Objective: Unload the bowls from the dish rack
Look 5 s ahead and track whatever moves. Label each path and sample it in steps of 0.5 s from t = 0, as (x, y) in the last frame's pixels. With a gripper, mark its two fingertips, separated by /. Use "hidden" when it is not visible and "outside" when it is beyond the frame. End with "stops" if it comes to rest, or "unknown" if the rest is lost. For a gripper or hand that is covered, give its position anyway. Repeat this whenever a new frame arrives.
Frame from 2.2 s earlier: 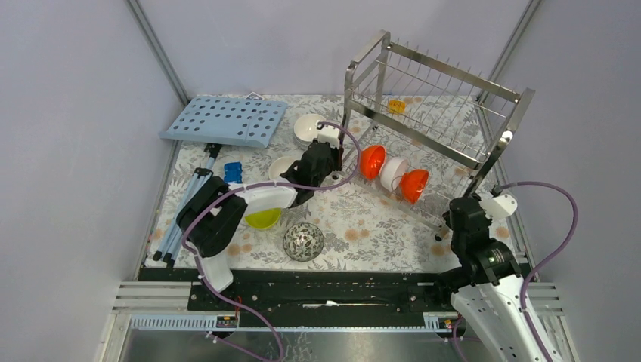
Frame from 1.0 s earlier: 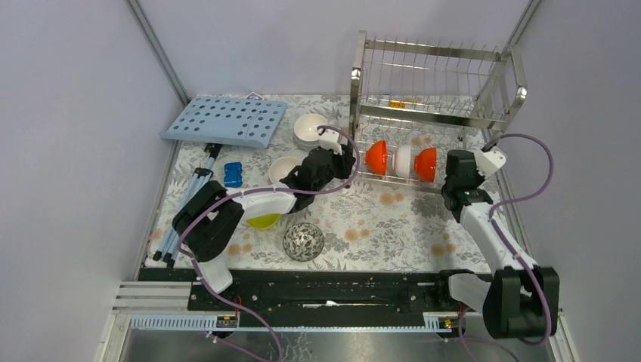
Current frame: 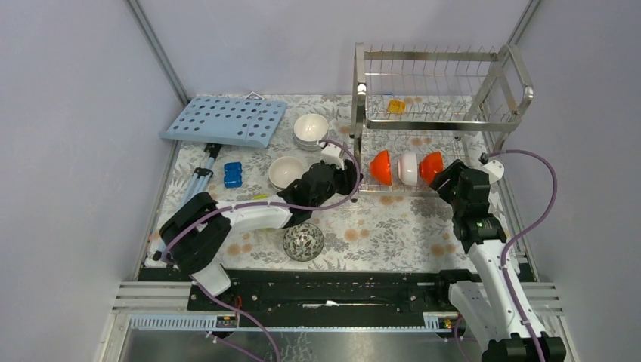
metal dish rack: (441, 122) (441, 120) (440, 117) (434, 113) stops
orange bowl: (432, 167) (431, 165) (430, 163) (426, 160) (424, 158) (424, 158) (425, 158) (427, 158) (429, 156) (432, 155) (419, 169)
orange bowl: (381, 167) (380, 164) (379, 160) (377, 153) stops
white bowl: (408, 169) (407, 166) (406, 163) (402, 158) stops
robot's left gripper: (352, 171)/(362, 174) (346, 164)/(362, 168) (348, 148)/(351, 148) (331, 140)/(345, 141) (320, 169)/(343, 172) (301, 191)/(322, 195) (301, 194)/(322, 199) (303, 194)/(323, 199) (304, 194)/(324, 199) (303, 195)/(323, 200) (295, 195)/(317, 197)
robot's right gripper: (437, 175)/(453, 186) (430, 174)/(446, 184) (432, 174)/(450, 185) (431, 165)/(448, 175) (423, 165)/(438, 173) (424, 162)/(437, 168) (422, 162)/(432, 167) (422, 159)/(426, 161) (422, 154)/(425, 155) (430, 148)/(430, 148) (422, 152)/(422, 152)

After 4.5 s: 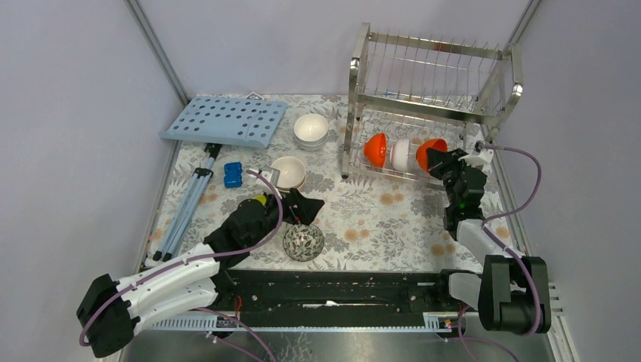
orange bowl: (432, 155) (418, 170) (405, 184) (387, 201) (365, 217) (361, 225) (362, 225) (353, 218) (343, 211) (329, 199) (331, 198)
robot's left gripper: (303, 195)/(323, 200) (294, 194)/(317, 196) (276, 192)/(301, 191) (282, 195)/(309, 195) (297, 203)/(323, 208) (322, 218)/(342, 228) (336, 222)/(344, 226) (339, 222)/(344, 225) (339, 217)/(339, 217) (313, 200)/(313, 200) (314, 197)/(316, 197)
robot's right gripper: (430, 148)/(430, 148) (421, 153)/(421, 153) (405, 187)/(405, 187) (378, 203)/(378, 203) (353, 235)/(353, 235) (349, 245)/(349, 245) (349, 244)/(349, 244) (346, 244)/(346, 244) (337, 255)/(349, 232) (345, 233)/(373, 221) (369, 228)/(397, 226)

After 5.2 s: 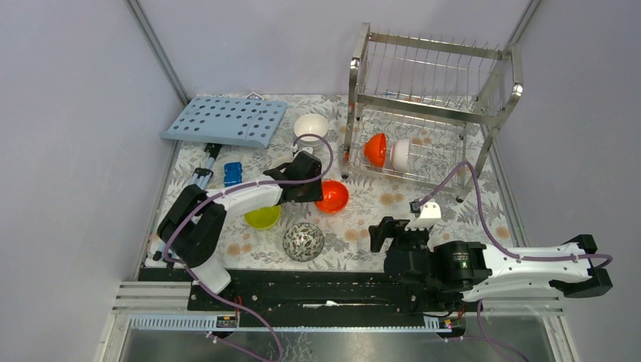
orange bowl: (376, 150) (376, 150) (376, 150) (376, 150) (376, 149) (376, 148) (375, 150) (379, 146) (384, 143) (379, 163) (361, 205)
white bowl: (401, 155) (401, 155) (401, 155) (403, 155) hidden hidden hidden (428, 168) stops
robot's left gripper: (311, 197)/(322, 196) (306, 182)/(332, 180) (289, 193)/(313, 192) (286, 199)/(310, 198) (283, 199)/(308, 200) (284, 200)/(309, 200) (284, 200)/(309, 201) (283, 202)/(309, 202) (283, 203)/(308, 203) (281, 195)/(307, 196) (291, 185)/(315, 191)
robot's right gripper: (370, 227)/(399, 226) (385, 185)/(411, 193) (385, 168)/(405, 176) (369, 153)/(384, 157) (371, 149)/(385, 152) (371, 152)/(377, 152) (370, 149)/(370, 149) (370, 145)/(370, 145) (373, 143)/(373, 143) (376, 166)/(376, 166) (347, 232)/(347, 232)

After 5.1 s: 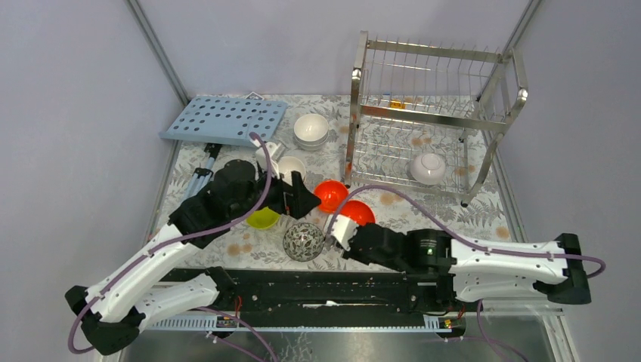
orange bowl: (356, 217) (349, 221) (346, 221) (339, 214) (325, 196) (330, 197) stops
robot's left gripper: (297, 190)/(321, 200) (309, 215)/(333, 229) (324, 214)/(330, 217) (322, 209)/(322, 209) (309, 194)/(309, 194) (315, 194)/(315, 194) (309, 193)/(324, 194) (311, 187)/(319, 187) (314, 191)/(315, 191) (304, 184)/(321, 184) (291, 189)/(317, 188)
robot's right gripper: (345, 240)/(345, 240) (339, 244)/(339, 244) (336, 244)/(336, 244) (329, 251)/(340, 225) (345, 231)/(371, 217) (360, 227)/(386, 219) (359, 227)/(385, 220) (366, 211)/(385, 209) (385, 190)/(405, 194) (405, 177)/(432, 190) (414, 166)/(441, 178)

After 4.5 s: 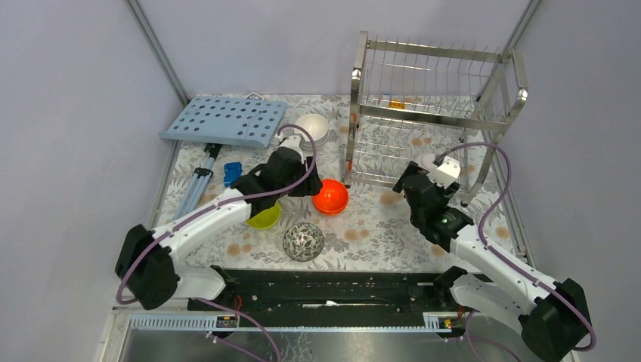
white bowl: (428, 168) hidden hidden hidden (428, 165) (428, 162) (428, 160) (427, 158) (426, 156) stops
robot's left gripper: (303, 184)/(321, 184) (290, 190)/(317, 189) (290, 194)/(316, 194) (292, 194)/(318, 193) (294, 193)/(320, 193) (295, 194)/(320, 194) (296, 195)/(321, 195) (296, 197)/(321, 196) (296, 197)/(321, 197) (298, 197)/(323, 197) (314, 157)/(338, 161)
robot's right gripper: (406, 177)/(433, 190) (414, 166)/(441, 178) (425, 167)/(450, 180) (414, 166)/(438, 177) (425, 152)/(446, 168) (442, 150)/(450, 174) (443, 151)/(447, 173) (440, 151)/(445, 172) (435, 151)/(446, 174) (430, 144)/(439, 162) (422, 151)/(433, 171)

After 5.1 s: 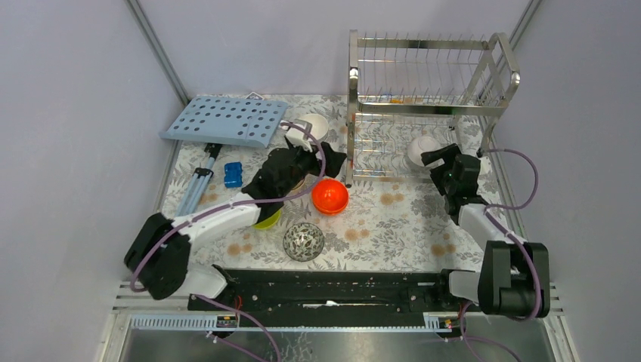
robot's left gripper: (320, 147)/(345, 153) (340, 134)/(361, 142) (351, 140)/(357, 143) (351, 146)/(357, 148) (351, 153)/(358, 155) (354, 156)/(360, 158) (354, 158)/(361, 159) (356, 160)/(362, 161) (360, 163)/(366, 164) stops
robot's right gripper: (423, 155)/(434, 175) (418, 169)/(432, 189) (421, 169)/(435, 189) (431, 162)/(442, 184) (432, 148)/(440, 171) (424, 152)/(433, 176) (427, 149)/(436, 173) (430, 146)/(438, 171) (427, 145)/(435, 168) (428, 151)/(432, 166) (424, 152)/(429, 167)

